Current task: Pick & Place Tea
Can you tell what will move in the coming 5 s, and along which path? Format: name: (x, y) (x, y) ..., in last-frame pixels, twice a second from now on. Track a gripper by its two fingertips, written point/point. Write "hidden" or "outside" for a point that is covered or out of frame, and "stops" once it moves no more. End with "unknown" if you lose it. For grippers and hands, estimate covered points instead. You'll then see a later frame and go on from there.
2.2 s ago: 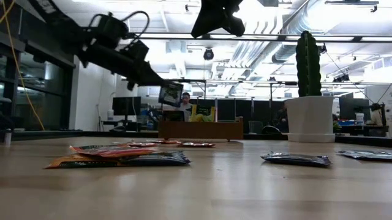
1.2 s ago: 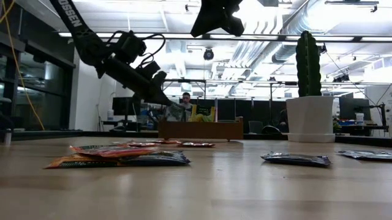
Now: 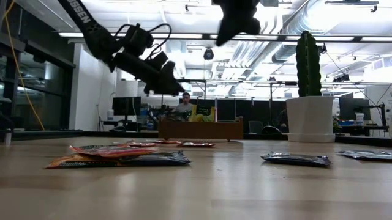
robot's left gripper: (179, 94)/(185, 91) (187, 94)/(189, 88) (203, 71)/(201, 61) (218, 76)/(220, 63) (238, 99)/(240, 81) (254, 97)/(257, 77) (253, 101)/(256, 81) (271, 138)/(282, 117) (261, 153)/(277, 132) (252, 160)/(270, 139) (260, 164)/(277, 150)
robot's right gripper: (217, 45)/(218, 45) (284, 54)/(284, 54) (299, 78)/(299, 78) (315, 106)/(315, 106) (302, 112)/(302, 112) (318, 139)/(318, 139) (314, 152)/(314, 152) (324, 167)/(324, 167) (324, 167)/(324, 167) (317, 165)/(317, 165) (312, 162)/(312, 162)

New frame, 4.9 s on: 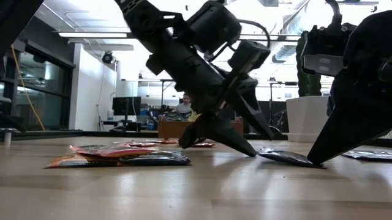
dark green tea packet: (290, 158) (292, 150) (294, 152) (289, 148) (264, 123) (222, 88) (197, 80) (178, 91) (173, 106) (177, 111) (176, 119)
robot's left gripper: (253, 162)/(269, 147) (288, 162)/(306, 145) (291, 152)/(291, 152) (290, 153)/(290, 153) (269, 102)/(269, 102) (222, 80)/(222, 80) (196, 73)/(196, 73) (176, 85)/(176, 85) (175, 96)/(175, 96) (176, 103)/(176, 103) (179, 105)/(180, 102)
robot's right gripper: (312, 162)/(312, 162) (312, 162)/(312, 162) (316, 164)/(316, 164) (317, 118)/(316, 122) (329, 65)/(327, 77) (330, 68)/(328, 79) (303, 80)/(305, 87) (269, 85)/(274, 92) (256, 84)/(261, 90) stops

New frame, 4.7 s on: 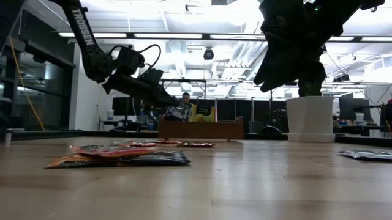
dark green tea packet: (178, 112) (175, 123) (175, 123) (175, 123) (175, 123) (175, 123) (175, 123) (175, 123) (175, 123) (175, 123) hidden
pink and orange tea packet: (113, 151) (113, 151) (113, 151) (113, 151) (113, 151) (113, 151) (113, 151) (112, 151) (112, 151) (116, 147) (119, 144)
robot's left gripper: (179, 103)/(179, 103) (180, 104)/(181, 100) (175, 83)/(176, 80) (154, 84)/(155, 81) (120, 88)/(121, 83) (91, 110)/(93, 102) (100, 110)/(101, 99) (115, 144)/(118, 134) (117, 148)/(121, 140) (106, 165)/(110, 160) (103, 172)/(107, 168)
robot's right gripper: (256, 84)/(261, 91) (256, 84)/(262, 91) (256, 81)/(260, 88) (233, 65)/(234, 75) (213, 71)/(213, 84) (165, 68)/(167, 79) (161, 86)/(164, 97) (169, 97)/(171, 107) (174, 101)/(177, 111) (171, 95)/(173, 105) (161, 96)/(164, 108)

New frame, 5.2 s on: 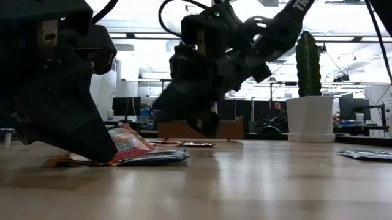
pink and orange tea packet: (119, 144) (119, 144) (119, 145) (119, 144) (119, 144) (119, 141) (120, 140) (122, 138) (125, 131) (152, 80) (218, 78)
black foil tea packet: (154, 157) (154, 157) (154, 157) (154, 157) (154, 157) (154, 157) (155, 158) (155, 158) (156, 158) (171, 159) (171, 159)
orange and black tea packet: (85, 160) (85, 160) (85, 160) (85, 160) (85, 160) (85, 160) (85, 160) (86, 161) (91, 159) (102, 158) (102, 158)
robot's left gripper: (102, 173)/(106, 169) (103, 173)/(107, 169) (103, 173)/(107, 169) (104, 173)/(107, 169) (104, 172)/(108, 169) (104, 172)/(108, 168) (105, 171)/(109, 167) (106, 171)/(110, 166) (112, 128)/(115, 120) (96, 91)/(99, 86) (93, 102)/(97, 99)
robot's right gripper: (154, 103)/(157, 115) (126, 113)/(128, 125) (127, 126)/(130, 136) (131, 123)/(134, 134) (123, 109)/(128, 130) (114, 101)/(119, 122) (113, 106)/(115, 116) (113, 110)/(113, 110) (122, 99)/(122, 99) (151, 61)/(151, 61) (215, 64)/(215, 64)

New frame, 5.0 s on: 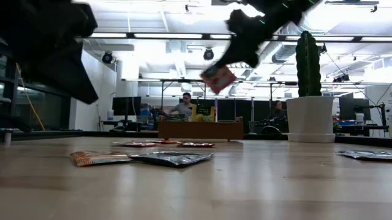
pink and orange tea packet: (218, 78) (219, 90) (219, 103) (220, 113) (226, 117) (226, 118) (227, 123) stops
robot's left gripper: (93, 102)/(97, 99) (120, 112)/(124, 107) (138, 98)/(139, 91) (137, 98)/(137, 90) (135, 98)/(135, 91) (135, 98)/(135, 91) (135, 98)/(135, 91) (135, 98)/(135, 91) (135, 98)/(135, 90) (140, 97)/(141, 91) (152, 107)/(154, 101)
robot's right gripper: (215, 64)/(215, 64) (238, 72)/(238, 73) (222, 92)/(222, 92) (222, 100)/(222, 100) (227, 107)/(227, 107) (227, 106)/(227, 106) (225, 113)/(225, 113) (224, 111)/(227, 112) (222, 88)/(228, 92) (211, 81)/(211, 82) (214, 116)/(214, 116)

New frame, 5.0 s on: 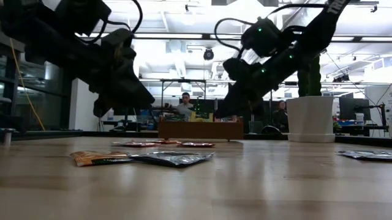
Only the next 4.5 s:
red tea packet: (196, 145) (196, 145) (196, 145) (195, 145) (192, 145) (190, 145) (187, 145) (182, 145) (180, 144) (183, 142)
robot's left gripper: (152, 107)/(154, 101) (152, 108)/(154, 102) (149, 113)/(152, 107) (155, 124)/(158, 118) (166, 131)/(170, 126) (164, 141)/(169, 136) (156, 148)/(166, 140) (157, 151)/(172, 137) (157, 151)/(172, 137) (165, 144)/(168, 141)
robot's right gripper: (214, 116)/(214, 116) (204, 133)/(204, 133) (210, 139)/(210, 139) (208, 138)/(208, 138) (207, 146)/(207, 146) (208, 152)/(208, 152) (206, 152)/(206, 152) (197, 146)/(197, 146) (189, 139)/(189, 139) (186, 136)/(186, 136)

